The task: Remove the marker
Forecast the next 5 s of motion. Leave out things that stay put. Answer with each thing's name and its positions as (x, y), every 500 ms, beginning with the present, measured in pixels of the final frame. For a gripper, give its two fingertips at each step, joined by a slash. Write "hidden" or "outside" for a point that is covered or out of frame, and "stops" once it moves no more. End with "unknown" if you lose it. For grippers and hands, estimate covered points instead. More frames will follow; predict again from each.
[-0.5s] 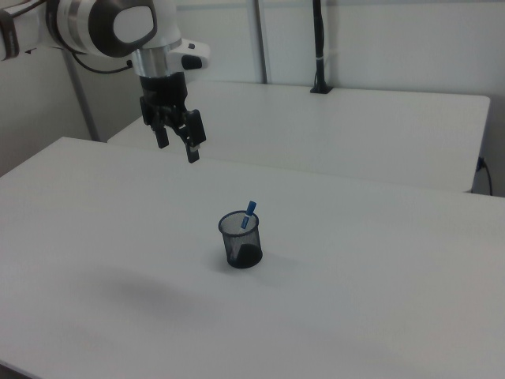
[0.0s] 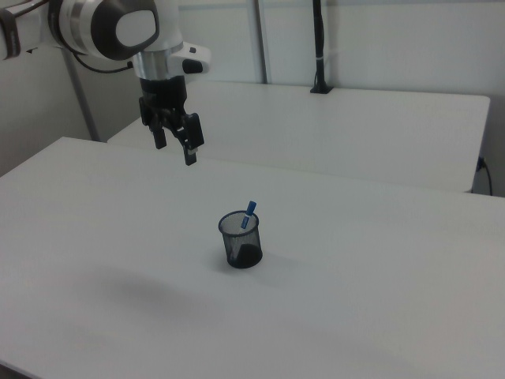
gripper: (191, 163)/(164, 148) (191, 163)/(164, 149) (191, 165)/(164, 150) (198, 163)/(169, 149) (230, 170)/(200, 156) (262, 192)/(235, 178) (270, 205)/(247, 193) (271, 213)/(252, 203) (270, 211)/(253, 202) (264, 211)/(247, 203) (253, 213)/(245, 210)

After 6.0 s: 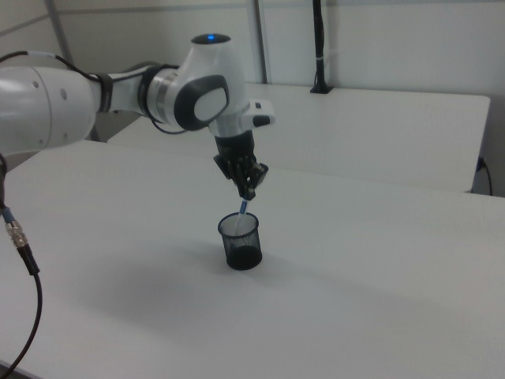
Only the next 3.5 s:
blue and white marker: (241, 216) (222, 194) (202, 201) (183, 230) (163, 258) stops
gripper: (251, 197)/(246, 195) (241, 159)/(234, 157) (194, 183)/(187, 181) (168, 233)/(162, 232) (172, 235)/(164, 233) (182, 230)/(162, 225) (214, 194)/(186, 184) (218, 176)/(189, 164)

